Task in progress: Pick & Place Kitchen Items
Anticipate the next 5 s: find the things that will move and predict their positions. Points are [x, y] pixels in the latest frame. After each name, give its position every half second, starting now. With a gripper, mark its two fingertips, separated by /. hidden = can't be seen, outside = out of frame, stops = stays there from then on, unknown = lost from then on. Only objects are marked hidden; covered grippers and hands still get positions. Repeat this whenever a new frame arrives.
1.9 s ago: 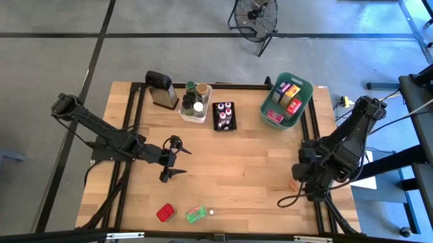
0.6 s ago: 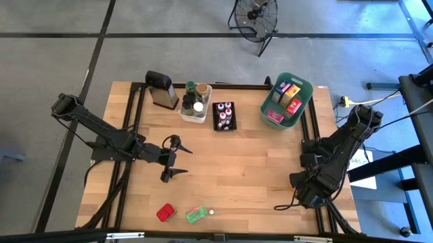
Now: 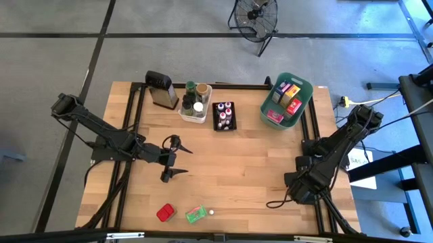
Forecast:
orange box: [294, 185] hidden hidden hidden hidden [278, 109] [278, 111] [276, 111] stops
robot's right gripper: [303, 188]/[302, 175] [297, 183]/[297, 178] [280, 147]/[281, 141] [282, 99]/[284, 95] [279, 103]/[281, 99] [282, 111]/[283, 106] [283, 116]/[284, 112] [278, 114]/[279, 110] [276, 115]/[277, 111] [272, 117]/[274, 109] [272, 112]/[275, 102]

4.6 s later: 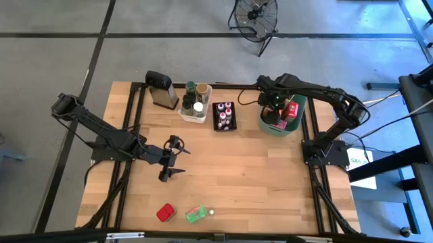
robot's left gripper: [190, 154]/[186, 171] [190, 154]/[186, 171] [190, 155]/[185, 172] [190, 155]/[185, 172] [190, 155]/[185, 172] [190, 155]/[184, 172] [188, 156]/[183, 172] [185, 163]/[178, 178] stops
robot's right gripper: [272, 117]/[275, 108] [270, 111]/[274, 101] [251, 148]/[246, 136] [232, 193]/[226, 180] [226, 209]/[219, 197] [219, 216]/[212, 204] [212, 219]/[207, 206] [209, 218]/[205, 206] [211, 215]/[209, 205] [212, 215]/[211, 211] [216, 204]/[215, 200]

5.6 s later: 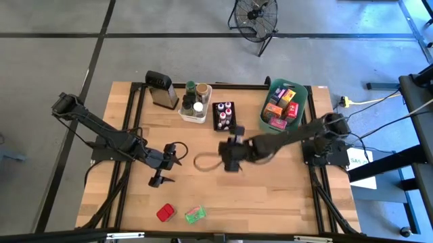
robot's left gripper: [181, 166]/[175, 181] [179, 169]/[173, 185] [179, 169]/[173, 184] [179, 167]/[173, 183] [179, 167]/[173, 183] [179, 167]/[173, 183] [179, 167]/[173, 183] [179, 167]/[173, 183] [180, 168]/[174, 184] [182, 170]/[175, 186] [178, 182]/[169, 199]
robot's right gripper: [224, 148]/[224, 145] [221, 130]/[222, 127] [221, 124]/[222, 121] [224, 127]/[225, 124] [224, 127]/[225, 124] [224, 128]/[225, 124] [223, 128]/[226, 122] [217, 130]/[219, 123] [213, 152]/[212, 144] [215, 169]/[212, 161] [216, 172]/[213, 163]

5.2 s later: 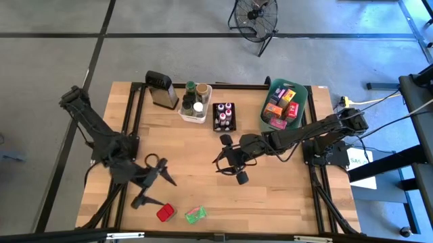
robot's left gripper: [177, 186]/[166, 204] [173, 196]/[162, 218] [176, 205]/[170, 230] [161, 198]/[166, 218] [152, 200]/[162, 215] [157, 197]/[169, 212] [160, 205]/[171, 219] [159, 204]/[170, 218] [157, 206]/[168, 219] [158, 206]/[168, 220] [160, 204]/[170, 218]
robot's right gripper: [216, 172]/[213, 163] [213, 169]/[210, 161] [215, 175]/[211, 167] [225, 196]/[219, 188] [231, 204]/[225, 196] stops

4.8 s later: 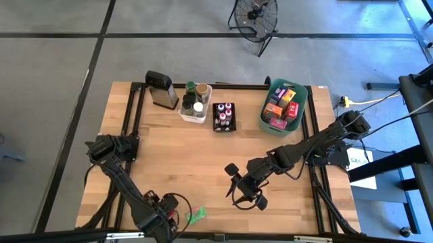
red-lidded spice container: [166, 213] [166, 213] [166, 212] [167, 211] [168, 211] [168, 210] [171, 194] [181, 155] [186, 116] [185, 109] [186, 107]
robot's left gripper: [159, 205]/[168, 219] [160, 204]/[170, 218] [162, 206]/[168, 216] [162, 206]/[168, 216] [163, 205]/[168, 215] [165, 204]/[169, 214] [167, 189]/[171, 199] [175, 148]/[179, 158] [180, 115]/[182, 124] [183, 105]/[184, 114] [185, 103]/[186, 112]
robot's right gripper: [233, 204]/[226, 197] [233, 204]/[226, 197] [233, 204]/[226, 197] [233, 204]/[226, 197] [233, 204]/[226, 197] [233, 204]/[226, 197] [235, 212]/[229, 205] [242, 223]/[234, 216] [247, 230]/[239, 224] [244, 224]/[236, 218] [245, 223]/[237, 217]

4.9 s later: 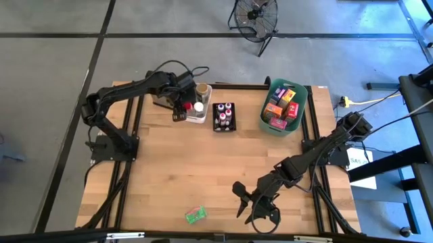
robot's left gripper: [183, 103]/[184, 112] [187, 102]/[187, 111] [187, 104]/[188, 113] [188, 106]/[189, 116] [185, 95]/[188, 107] [170, 113]/[175, 125] [168, 146]/[171, 159] [172, 163]/[172, 177] [173, 163]/[173, 178] [170, 167]/[170, 182] [171, 166]/[171, 181]
robot's right gripper: [245, 223]/[237, 217] [246, 223]/[238, 217] [246, 222]/[238, 217] [246, 222]/[238, 216] [241, 218]/[234, 213] [233, 209]/[227, 202] [239, 220]/[231, 214] [241, 225]/[234, 219] [233, 221]/[227, 213] [229, 212]/[220, 201] [224, 205]/[218, 193]

